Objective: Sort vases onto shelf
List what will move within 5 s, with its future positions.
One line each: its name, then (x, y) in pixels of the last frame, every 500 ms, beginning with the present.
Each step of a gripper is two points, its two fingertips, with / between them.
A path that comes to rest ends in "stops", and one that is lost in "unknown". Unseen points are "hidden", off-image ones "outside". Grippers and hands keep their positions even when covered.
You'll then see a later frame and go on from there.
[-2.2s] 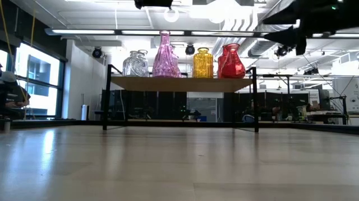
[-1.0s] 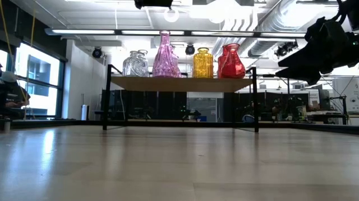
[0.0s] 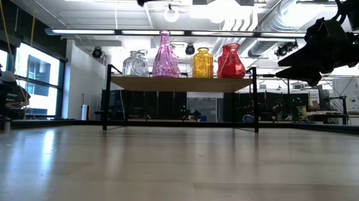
robot's left gripper: outside (133, 14)/(132, 6) (79, 4)/outside outside outside outside outside outside outside outside outside

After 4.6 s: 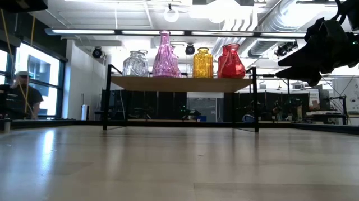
yellow embossed glass vase: hidden hidden (110, 27) (132, 32) (152, 27) (165, 19) (165, 19) (166, 20) (166, 21) (167, 22) (169, 25)
robot's left gripper: outside outside (102, 4)/outside (124, 11)/(124, 8) (138, 7)/(138, 4) (149, 1)/outside (149, 0)/outside (149, 0)/outside (149, 2)/outside (151, 2)/outside (156, 6)/(157, 2)
robot's right gripper: (277, 65)/(275, 75) (277, 65)/(275, 75) (277, 65)/(275, 75) (275, 62)/(276, 77) (273, 46)/(272, 62) (269, 3)/(264, 23) outside outside/(190, 3) outside/(159, 1) outside/(150, 3) outside/(150, 9)

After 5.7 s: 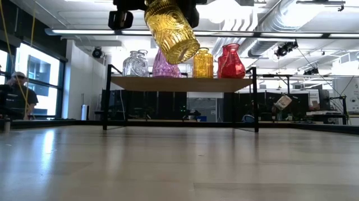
yellow embossed glass vase: (171, 28) (170, 28) (169, 25) (166, 25) (160, 26) (174, 23) (187, 20) (199, 19) (201, 26) (204, 33) (208, 40)
robot's left gripper: (157, 10)/(158, 7) (156, 10)/(158, 1) (157, 5)/outside (158, 3)/outside (155, 6)/outside (151, 8)/(153, 1) (150, 10)/(152, 2) (150, 10)/(152, 3) (151, 12)/(153, 5) (153, 18)/(155, 11) (153, 18)/(155, 12)
robot's right gripper: outside/(150, 8) outside/(151, 8) outside/(155, 10) outside/(155, 10) (154, 3)/(157, 15) (161, 18)/(162, 25) (169, 22)/(170, 27) outside outside (218, 8)/(218, 11) (207, 17)/(209, 20)

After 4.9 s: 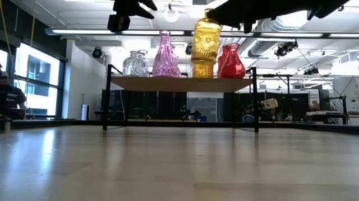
yellow embossed glass vase: (206, 39) (214, 42) (209, 41) (208, 51) (206, 54) (205, 56) stops
robot's left gripper: (153, 18)/(155, 11) (157, 26)/(159, 21) (159, 24)/(161, 19) (157, 27)/(159, 22) (157, 29)/(159, 24) (129, 29)/(130, 25) (93, 16)/(93, 11) (85, 39)/(84, 35) (90, 60)/(90, 57) (91, 77)/(91, 74) (91, 77)/(91, 75)
robot's right gripper: (207, 16)/(208, 19) (218, 19)/(221, 22) (203, 19)/(207, 20) (206, 30)/(211, 32) (205, 34)/(209, 36) (203, 37)/(207, 39) (202, 38)/(206, 40) stops

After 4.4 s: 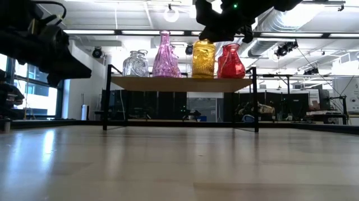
robot's right gripper: (201, 39)/(205, 41) (201, 40)/(205, 42) (201, 41)/(204, 42) (201, 44)/(204, 45) (200, 44)/(204, 46) (200, 46)/(204, 47) (202, 46)/(206, 47) (200, 45)/(205, 47) (199, 45)/(204, 47) (199, 44)/(204, 46) (199, 44)/(208, 47)

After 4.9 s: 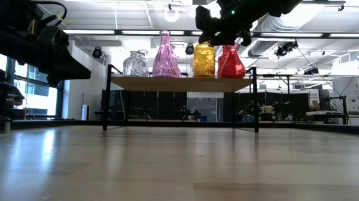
robot's right gripper: (199, 44)/(207, 47) (198, 42)/(208, 46) (197, 42)/(208, 46) (197, 41)/(208, 45) (196, 40)/(209, 45) (196, 38)/(210, 43) (201, 27)/(214, 33) (204, 22)/(217, 30) (204, 42)/(218, 48) (202, 49)/(217, 55) (201, 52)/(215, 57)

